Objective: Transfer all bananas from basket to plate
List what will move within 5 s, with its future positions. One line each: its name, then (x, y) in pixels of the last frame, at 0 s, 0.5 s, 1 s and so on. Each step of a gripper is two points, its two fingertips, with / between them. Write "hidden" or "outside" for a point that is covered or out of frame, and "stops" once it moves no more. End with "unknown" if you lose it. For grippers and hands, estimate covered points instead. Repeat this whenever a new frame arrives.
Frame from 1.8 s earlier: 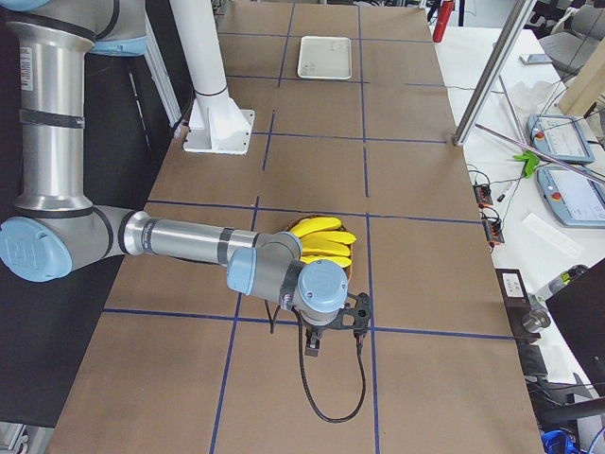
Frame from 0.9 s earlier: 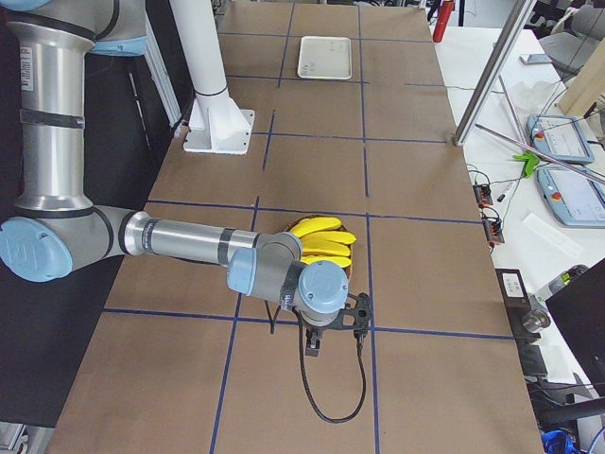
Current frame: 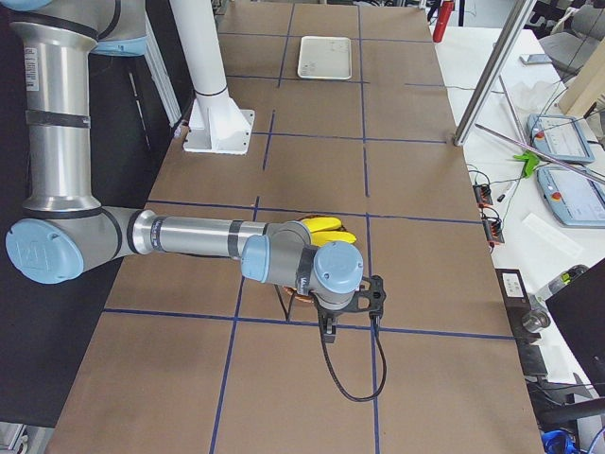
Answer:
yellow banana: (315, 226) (315, 226) (315, 226) (315, 226) (315, 226) (315, 226) (315, 226) (315, 226) (314, 225) (313, 224) (321, 203)
robot's right gripper: (329, 294)/(327, 331) (360, 247)/(367, 279) (348, 189)/(355, 216) (327, 184)/(334, 208) (316, 205)/(323, 228) (312, 210)/(320, 231) (309, 210)/(317, 231) (304, 211)/(311, 233) (302, 213)/(310, 234) (303, 218)/(308, 233) (306, 219)/(309, 228)

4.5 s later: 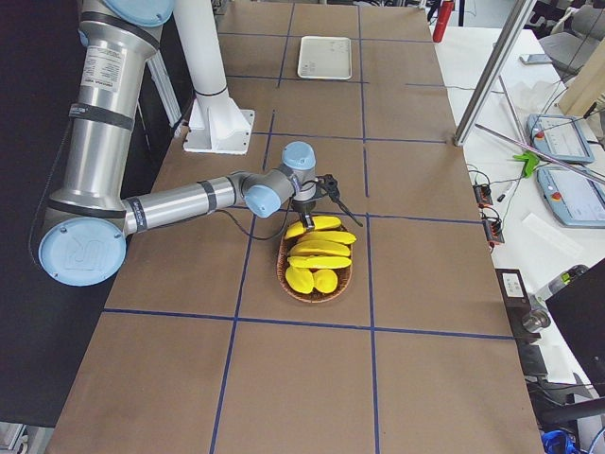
yellow banana: (313, 224) (322, 201) (331, 178) (337, 147) (341, 109) (336, 93) (328, 86) (328, 83) (332, 80) (336, 77) (340, 74)
robot's left gripper: outside outside outside (357, 11)/(358, 16) (363, 30)/(367, 30) (361, 52)/(370, 48) (352, 72)/(362, 67) (338, 87)/(349, 82) (332, 92)/(341, 88) (335, 93)/(339, 91) (348, 85)/(352, 83)
robot's right gripper: (303, 219)/(308, 232) (307, 218)/(310, 227) (314, 191)/(316, 200) (333, 137)/(333, 147) (330, 98)/(329, 108) (317, 83)/(316, 92) (313, 81)/(312, 91) (313, 78)/(312, 87) (313, 77)/(312, 87) (313, 74)/(312, 87) (312, 67)/(311, 92)

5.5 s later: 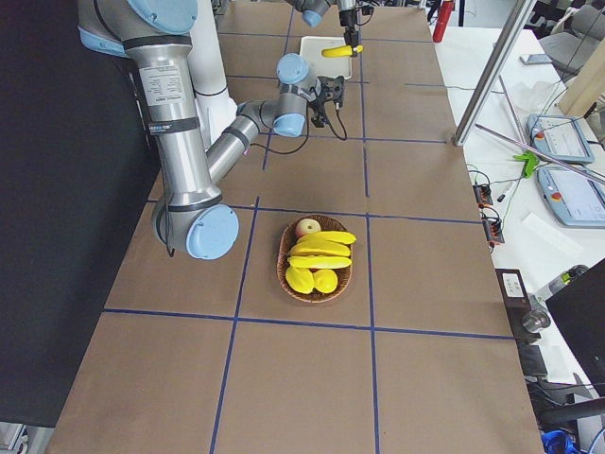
yellow banana: (341, 51) (336, 46) (331, 41) (328, 40) (329, 44) stops
robot's left gripper: (351, 59)/(354, 59) (336, 44)/(337, 46) (335, 44)/(335, 47) (335, 45)/(335, 49) (335, 42)/(336, 49) (343, 35)/(345, 41) stops
robot's right gripper: (328, 98)/(326, 123) (339, 140)/(340, 163) (342, 150)/(343, 172) (342, 150)/(343, 173) (342, 154)/(343, 176) (334, 181)/(337, 204) (322, 209)/(327, 233) (309, 236)/(312, 264) (305, 250)/(307, 276) (302, 253)/(304, 275) (302, 255)/(304, 273)

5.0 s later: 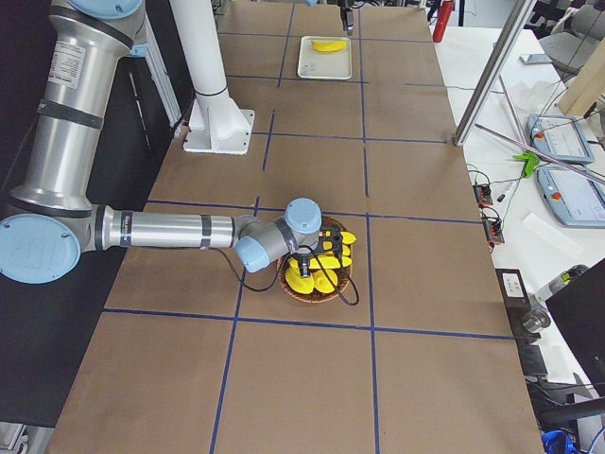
yellow banana: (320, 262) (325, 257) (336, 237) (350, 208) (363, 156) (361, 113) (343, 100) (333, 93) (333, 93) (332, 93) (333, 88)
robot's left gripper: (344, 33)/(348, 38) (345, 33)/(348, 38) (345, 33)/(349, 38) (347, 35)/(351, 39) (349, 41)/(355, 44) (346, 55)/(355, 54) (340, 69)/(349, 68) (338, 86)/(348, 84) (333, 96)/(342, 94) (334, 100)/(338, 100) (336, 99)/(339, 99)
robot's right gripper: (302, 255)/(304, 273) (305, 257)/(306, 268) (310, 242)/(311, 253) (323, 212)/(325, 223) (346, 147)/(346, 158) (338, 103)/(337, 112) (316, 93)/(317, 102) (311, 92)/(312, 101) (311, 91)/(312, 100) (312, 91)/(312, 100) (310, 84)/(311, 100)

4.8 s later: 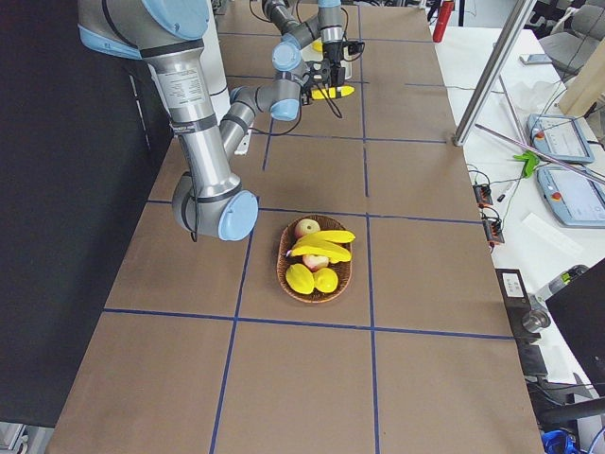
yellow banana: (332, 93) (336, 78) (339, 64) (335, 55) (327, 49) (326, 52) stops
robot's left gripper: (335, 100)/(338, 100) (344, 96)/(348, 96) (349, 74)/(351, 75) (334, 57)/(335, 60) (331, 54)/(332, 57) (334, 47)/(337, 56) (337, 47)/(340, 57) (341, 52)/(344, 60) (341, 57)/(346, 64) (339, 61)/(344, 69) (338, 63)/(343, 71)
robot's right gripper: (311, 88)/(311, 98) (308, 81)/(310, 105) (325, 96)/(325, 122) (338, 128)/(339, 154) (341, 135)/(341, 161) (341, 135)/(341, 161) (342, 139)/(342, 165) (332, 177)/(334, 203) (316, 222)/(320, 248) (309, 233)/(314, 258) (307, 237)/(311, 259)

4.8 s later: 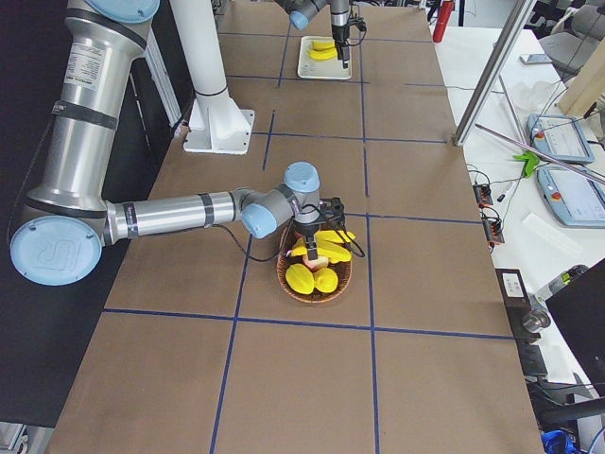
yellow banana: (321, 249) (321, 249) (321, 249) (323, 246) (329, 236) (335, 227) (343, 202) (356, 143) (348, 124) (337, 110) (327, 96)
robot's left gripper: (338, 62)/(344, 70) (338, 64)/(343, 71) (337, 64)/(343, 71) (338, 63)/(343, 71) (337, 63)/(343, 70) (337, 62)/(343, 70) (339, 63)/(344, 70) (343, 65)/(351, 67) (345, 66)/(354, 63) (344, 68)/(355, 64) (336, 82)/(348, 78)
robot's right gripper: (307, 235)/(312, 258) (307, 240)/(310, 260) (306, 242)/(310, 262) (306, 244)/(310, 263) (308, 248)/(310, 258) (311, 238)/(312, 250) (329, 201)/(329, 213) (341, 136)/(340, 147) (325, 110)/(324, 120) (311, 95)/(310, 105) (308, 91)/(308, 100)

